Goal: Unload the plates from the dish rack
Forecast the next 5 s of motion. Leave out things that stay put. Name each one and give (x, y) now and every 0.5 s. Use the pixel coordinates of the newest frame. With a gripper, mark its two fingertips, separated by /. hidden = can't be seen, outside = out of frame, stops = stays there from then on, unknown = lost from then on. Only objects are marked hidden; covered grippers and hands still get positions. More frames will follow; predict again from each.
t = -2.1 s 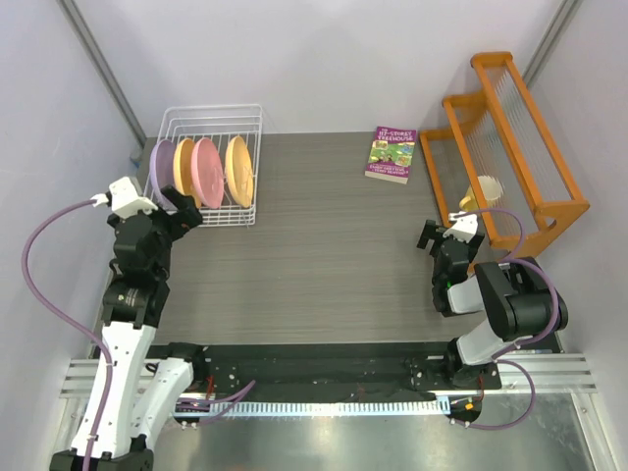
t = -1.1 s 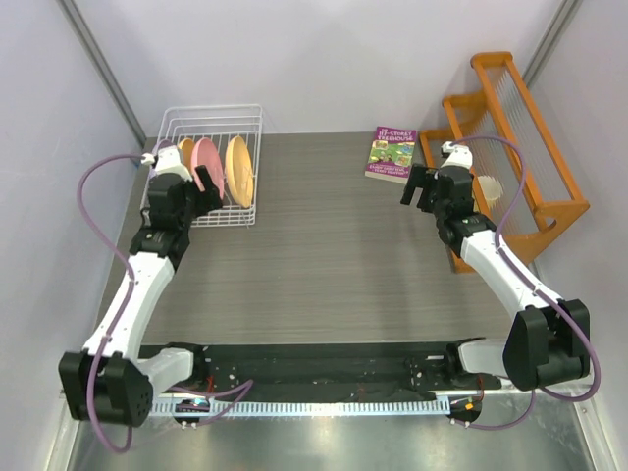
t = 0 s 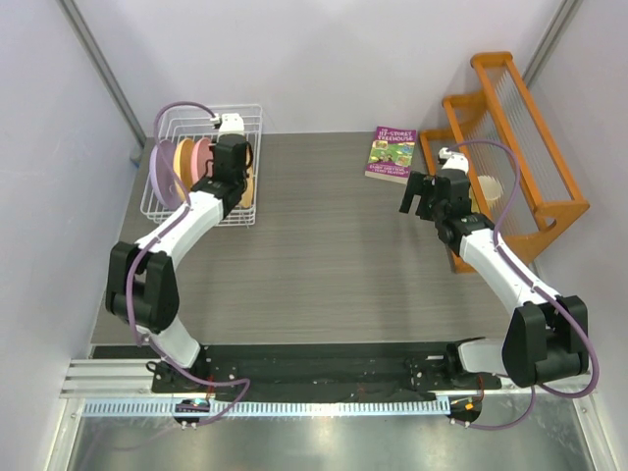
yellow plate: (239, 172) (238, 169) (235, 160) (250, 160) (301, 176) (335, 188) (339, 201) (348, 227) (349, 235) stops
robot's left gripper: (225, 162)/(233, 162) (226, 167)/(227, 167) (223, 152)/(224, 152) (234, 145)/(235, 145) (277, 168)/(277, 168) (300, 180)/(301, 180) (273, 185)/(307, 184) (218, 182)/(255, 179) (190, 186)/(226, 180) (186, 186)/(215, 181) (194, 178)/(194, 178)
robot's right gripper: (405, 199)/(438, 205) (405, 202)/(438, 208) (405, 204)/(438, 210) (395, 198)/(426, 204) (375, 195)/(400, 201) (358, 200)/(370, 203) (373, 210)/(373, 210) (381, 233)/(382, 233) (376, 235)/(388, 238) (386, 219)/(402, 223) (387, 222)/(403, 226)

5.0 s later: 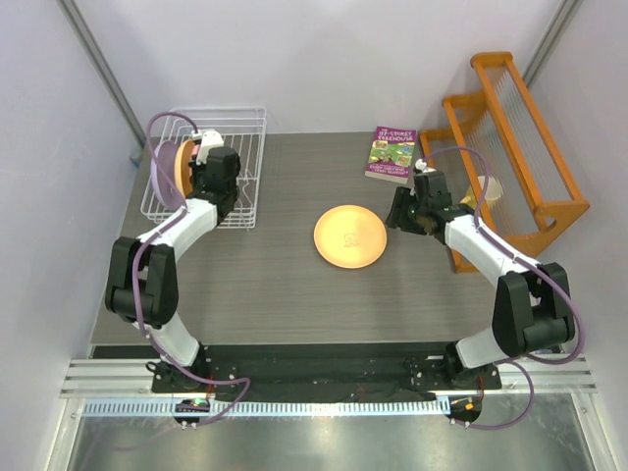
pink plate: (207, 175) (202, 169) (213, 154) (269, 159) (311, 191) (324, 195) (340, 208) (349, 218) (348, 229) (348, 235) (348, 235)
robot's left gripper: (194, 178)/(194, 178) (188, 171)/(188, 171) (187, 157)/(187, 157) (237, 166)/(237, 166) (276, 193)/(276, 193) (288, 198)/(288, 198) (247, 194)/(283, 189) (192, 199)/(231, 191) (176, 196)/(214, 188) (156, 197)/(192, 186) (157, 186)/(189, 178)
robot's right gripper: (387, 222)/(403, 226) (386, 224)/(404, 228) (391, 218)/(411, 222) (374, 198)/(392, 202) (359, 195)/(375, 198) (359, 207)/(359, 207) (378, 217)/(378, 217) (388, 229)/(388, 229) (379, 233)/(381, 233) (377, 228)/(396, 233) (389, 217)/(411, 221)

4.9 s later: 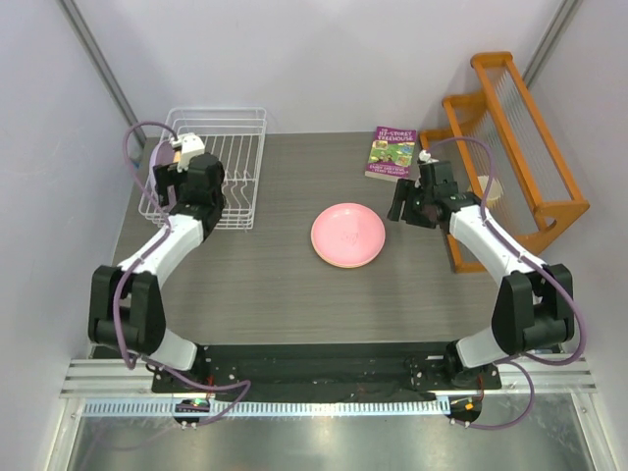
yellow plate: (188, 176) hidden hidden hidden (206, 144) (253, 159) (295, 184) (311, 193) (317, 196) (345, 207) (354, 222)
robot's left gripper: (157, 187)/(188, 178) (159, 177)/(183, 171) (176, 179)/(177, 178) (173, 170)/(175, 170) (177, 158)/(179, 157) (239, 179)/(241, 178) (277, 201)/(279, 200) (286, 201)/(287, 201) (278, 203)/(294, 200) (236, 193)/(267, 188) (188, 202)/(227, 195)
robot's right gripper: (389, 216)/(411, 221) (389, 221)/(411, 225) (389, 221)/(411, 225) (389, 221)/(411, 225) (391, 216)/(413, 219) (367, 203)/(385, 207) (343, 201)/(360, 203) (344, 207)/(348, 207) (348, 205)/(348, 205) (383, 213)/(383, 213) (389, 231)/(390, 231)

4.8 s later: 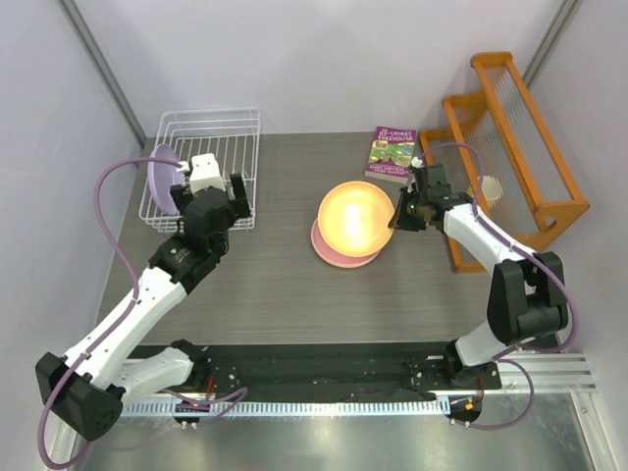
yellow plate: (356, 219) (351, 229) stops
purple plate: (166, 180) (166, 180) (166, 180) hidden hidden hidden (159, 174) (158, 156) (237, 172) (293, 195) (315, 205)
robot's left gripper: (199, 198)/(237, 191) (176, 204)/(216, 195) (169, 201)/(207, 192) (141, 191)/(174, 181) (142, 183)/(161, 177) (152, 183)/(152, 183) (146, 181)/(146, 181) (142, 161)/(143, 161) (209, 164)/(209, 164) (258, 200)/(258, 200) (285, 206)/(285, 206)
robot's right gripper: (391, 225)/(391, 225) (384, 232)/(387, 233) (382, 224)/(395, 226) (389, 217)/(404, 220) (389, 220)/(404, 223) (389, 221)/(404, 223) (389, 221)/(404, 223) (391, 224)/(406, 227) (390, 199)/(408, 202) (365, 202)/(380, 206) (349, 215)/(361, 217)

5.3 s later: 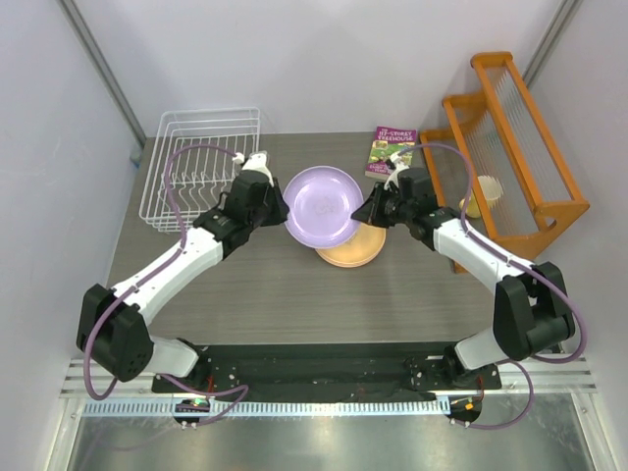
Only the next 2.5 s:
purple plate: (323, 207) (349, 212) (352, 220) (350, 229) stops
robot's left gripper: (282, 208)/(288, 208) (238, 209)/(267, 203) (212, 218)/(247, 209) (207, 220)/(243, 210) stops
robot's right gripper: (356, 215)/(356, 215) (382, 221)/(383, 221) (383, 232)/(385, 232) (371, 226)/(390, 230) (404, 207)/(439, 211) (415, 239)/(448, 243)

